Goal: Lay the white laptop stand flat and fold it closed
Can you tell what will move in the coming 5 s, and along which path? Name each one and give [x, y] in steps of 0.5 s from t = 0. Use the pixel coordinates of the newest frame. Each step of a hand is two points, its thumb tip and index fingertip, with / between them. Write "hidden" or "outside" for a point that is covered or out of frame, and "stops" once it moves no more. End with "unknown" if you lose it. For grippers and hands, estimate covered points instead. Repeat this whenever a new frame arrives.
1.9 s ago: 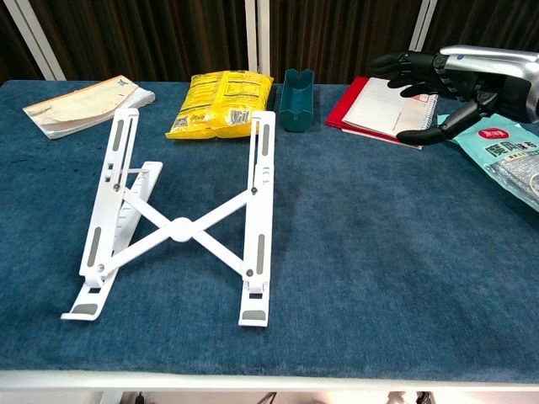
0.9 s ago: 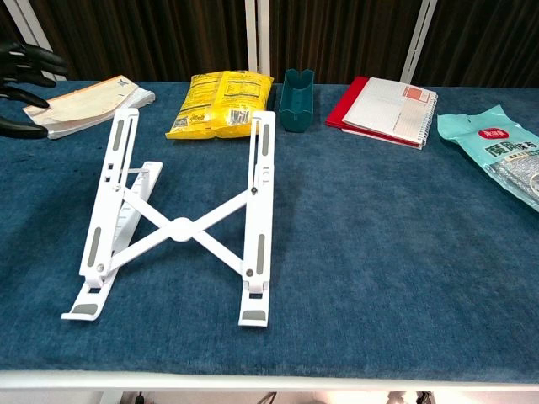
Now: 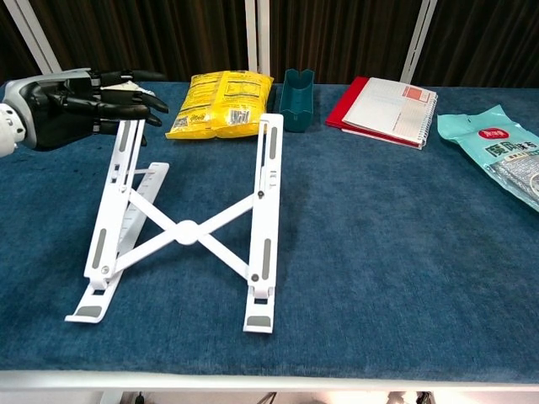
white laptop stand: [186, 221] [178, 213] [168, 220] [166, 223] [167, 222] [167, 222] [164, 228] stops
left robot hand: [149, 112]/[164, 77] [74, 55]/[126, 14] [9, 54]/[71, 16] [0, 57]/[59, 20] [0, 53]/[54, 16] [0, 55]/[17, 12] outside outside [8, 48]/[74, 33] [22, 106]/[96, 89] [12, 204]/[93, 146]
right robot hand: outside [537, 55]/[516, 30] [451, 86]/[395, 41] [349, 153]/[284, 114] [321, 176]/[259, 145] [307, 186]/[250, 167] [304, 203]/[251, 183] [306, 204]/[253, 181] [309, 201]/[256, 179] [312, 204]/[260, 180] [315, 206]/[264, 182]

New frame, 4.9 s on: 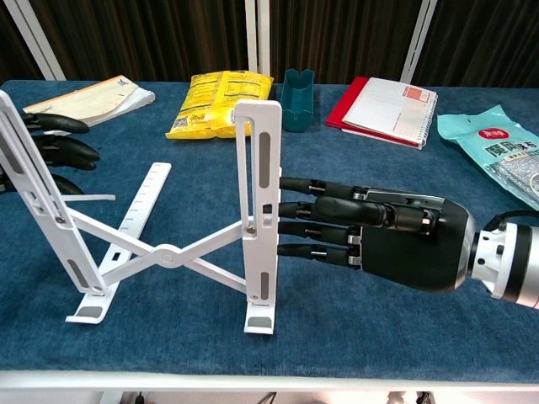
white laptop stand: [164, 227] [164, 227] [167, 223] [166, 220] [166, 221] [166, 221] [169, 222] [168, 224] [173, 221] [179, 219] [180, 219]
left robot hand: [0, 185]/[89, 129] [47, 255]/[102, 193] [63, 238]/[88, 194] [62, 231]/[89, 196] [61, 230]/[93, 203] [61, 231]/[96, 207] [62, 231]/[99, 207] [62, 229]/[99, 206] [67, 227]/[101, 205] [72, 226]/[109, 203] [75, 226]/[111, 203]
right robot hand: [315, 206]/[264, 182] [314, 207]/[264, 183] [315, 204]/[264, 183] [314, 206]/[264, 184] [312, 223]/[266, 189] [307, 242]/[272, 208] [291, 242]/[273, 220] [275, 247]/[269, 210] [279, 246]/[277, 208] [281, 244]/[282, 203] [276, 239]/[281, 199]

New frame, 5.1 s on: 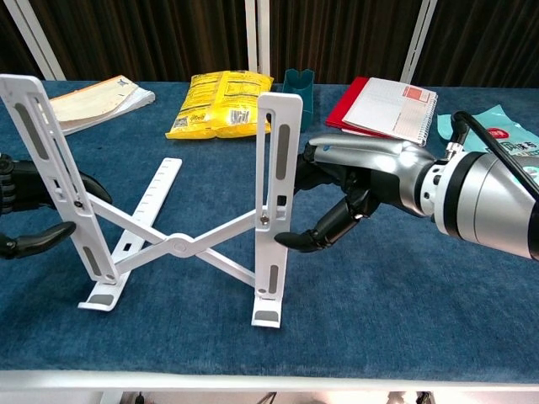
white laptop stand: [180, 219] [187, 205] [202, 225] [202, 227] [202, 227] [202, 227] [202, 227] [202, 227] [201, 227] [197, 225] [195, 220]
left robot hand: [76, 226]/[111, 203] [58, 193]/[99, 138] [23, 145]/[41, 104] [9, 166]/[38, 106] [55, 179]/[91, 96] [92, 189]/[126, 108] [107, 190]/[138, 123] [118, 189]/[146, 126] [122, 189]/[149, 127] [132, 189]/[157, 133] [140, 186]/[171, 139]
right robot hand: [275, 238]/[280, 199] [276, 214]/[264, 124] [318, 157]/[326, 84] [339, 167]/[300, 64] [340, 200]/[327, 153] [319, 217]/[317, 189] [313, 220]/[314, 195] [304, 228]/[305, 205] [293, 237]/[292, 215] [279, 240]/[277, 218] [267, 240]/[266, 217]

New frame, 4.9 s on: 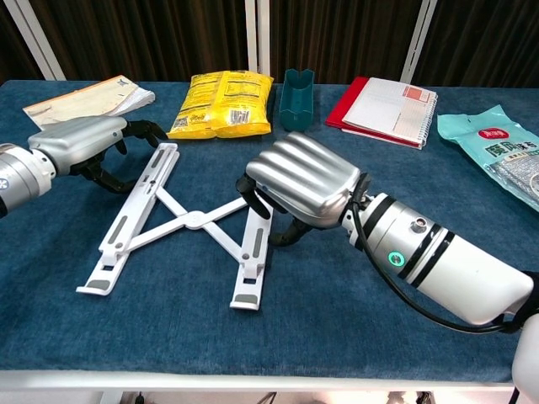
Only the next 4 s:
white laptop stand: [195, 221] [199, 219] [199, 224] [201, 231] [201, 232] [201, 232] [200, 230] [202, 228] [212, 226]
left robot hand: [136, 185]/[168, 138] [153, 191]/[184, 144] [168, 199]/[203, 151] [178, 206]/[206, 145] [107, 166]/[120, 77] [52, 151]/[56, 54] [38, 149]/[39, 51] [30, 146]/[27, 47] [13, 136]/[7, 38]
right robot hand: [269, 240]/[268, 218] [257, 238]/[257, 215] [245, 242]/[246, 220] [241, 248]/[239, 223] [263, 253]/[179, 201] [248, 249]/[143, 212] [235, 245]/[157, 218] [232, 240]/[173, 212] [255, 231]/[156, 182]

